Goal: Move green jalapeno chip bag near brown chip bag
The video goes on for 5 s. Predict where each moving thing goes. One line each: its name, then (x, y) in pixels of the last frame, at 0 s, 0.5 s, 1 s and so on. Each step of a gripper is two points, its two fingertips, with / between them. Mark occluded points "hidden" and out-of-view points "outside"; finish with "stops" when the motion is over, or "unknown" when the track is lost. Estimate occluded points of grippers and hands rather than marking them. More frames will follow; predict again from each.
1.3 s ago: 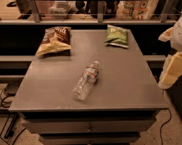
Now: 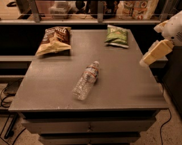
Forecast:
green jalapeno chip bag: (117, 37) (117, 37) (117, 37) (117, 37) (117, 37) (117, 37) (117, 37) (117, 36) (111, 36) (103, 35) (89, 35)
robot gripper: (144, 66)/(141, 63) (137, 62)/(134, 59) (130, 59)/(128, 56) (124, 53)/(123, 51) (119, 47)/(118, 45) (115, 43)/(114, 41) (115, 44)/(114, 42) (116, 43)/(115, 41) (113, 40)/(113, 38) (108, 36)/(108, 34) (96, 32)/(95, 30)

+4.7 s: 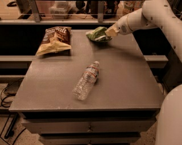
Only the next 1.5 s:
green jalapeno chip bag: (100, 35) (85, 36) (75, 39) (73, 40)
robot gripper: (107, 34)/(106, 32) (91, 33)/(91, 31) (78, 36)/(77, 34) (73, 41)/(73, 34)

